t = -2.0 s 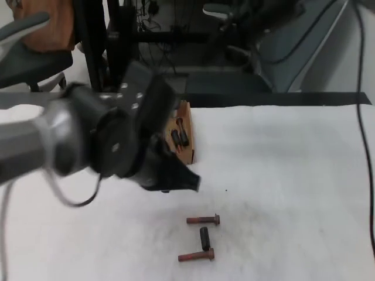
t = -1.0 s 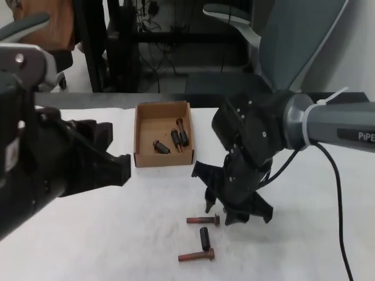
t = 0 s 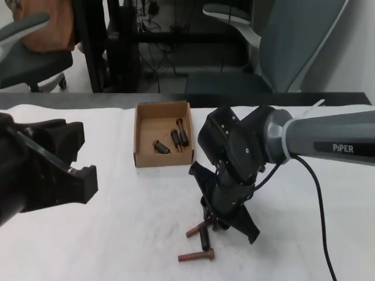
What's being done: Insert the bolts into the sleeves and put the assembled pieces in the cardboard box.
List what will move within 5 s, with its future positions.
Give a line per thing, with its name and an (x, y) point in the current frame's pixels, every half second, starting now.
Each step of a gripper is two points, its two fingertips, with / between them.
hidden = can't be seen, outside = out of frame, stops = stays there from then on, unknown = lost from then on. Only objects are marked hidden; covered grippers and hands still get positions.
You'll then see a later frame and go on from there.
rusty flanged bolt: (201, 227) (207, 164) (204, 162) (173, 186) (175, 176) (174, 174) (167, 180) (170, 167) (172, 154) (175, 144) (178, 143)
black sleeve: hidden hidden (148, 217) (179, 229) (172, 212) (170, 203) (165, 188) (168, 172) (172, 155) (176, 142) (179, 142)
left gripper: (63, 123)/(80, 126) (110, 176)/(123, 184) (142, 205)/(152, 214) (175, 218)/(183, 229) (167, 198)/(177, 209) (164, 187)/(175, 200) (160, 173)/(170, 190) (164, 160)/(173, 173) (168, 147)/(177, 156) (170, 135)/(179, 140) (164, 125)/(176, 130)
right gripper: (207, 219)/(215, 228) (206, 148)/(213, 152) (206, 131)/(203, 140) (177, 152)/(167, 169) (180, 141)/(170, 156) (180, 140)/(169, 155) (175, 151)/(161, 170) (184, 179)/(179, 196) (194, 207)/(196, 222) (204, 221)/(211, 234) (213, 179)/(218, 189)

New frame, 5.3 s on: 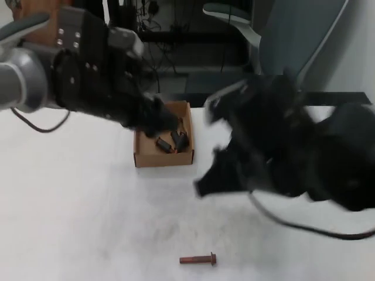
rusty flanged bolt: (198, 259) (198, 259) (200, 265) (202, 270) hidden (179, 125) (178, 140) (176, 155) (176, 156) (176, 154) (180, 167)
black sleeve: (219, 158) (300, 124) (345, 145) (353, 184) (308, 227) (261, 224) (232, 210) (203, 197) (197, 200) (190, 194) (188, 193)
left gripper: (161, 120)/(175, 124) (200, 234)/(192, 254) (205, 261)/(202, 279) (223, 220)/(224, 232) (224, 118)/(230, 129) (175, 102)/(186, 113) (174, 116)/(185, 126) (173, 129)/(184, 139) (173, 129)/(184, 139) (173, 127)/(183, 139) (174, 151)/(188, 164)
right gripper: (218, 156)/(221, 165) (305, 126)/(293, 135) (348, 149)/(335, 158) (356, 187)/(343, 197) (310, 225)/(302, 240) (263, 220)/(256, 240) (235, 205)/(226, 225) (207, 190)/(196, 211) (202, 192)/(189, 213) (195, 186)/(182, 207) (193, 187)/(180, 208)

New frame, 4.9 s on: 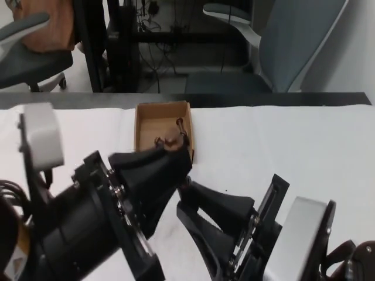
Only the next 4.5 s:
rusty flanged bolt: (180, 166) (180, 174) (191, 150) (179, 92) (151, 131) (147, 146) (155, 143) (158, 143) stops
black sleeve: (188, 194) (186, 189) (193, 157) (180, 98) (152, 133) (147, 146) (155, 143) (158, 143) stops
left gripper: (175, 150)/(187, 162) (166, 158)/(197, 179) (135, 138)/(169, 165) (65, 177)/(78, 193) (62, 191)/(74, 207) (23, 172)/(33, 183) outside outside (27, 224)/(33, 230) (56, 259)/(62, 264)
right gripper: (193, 187)/(180, 208) (193, 186)/(180, 208) (198, 148)/(189, 164) (183, 91)/(178, 103) (157, 119)/(155, 128) (159, 92)/(168, 102) outside outside (355, 232)/(359, 262) (355, 232)/(359, 262)

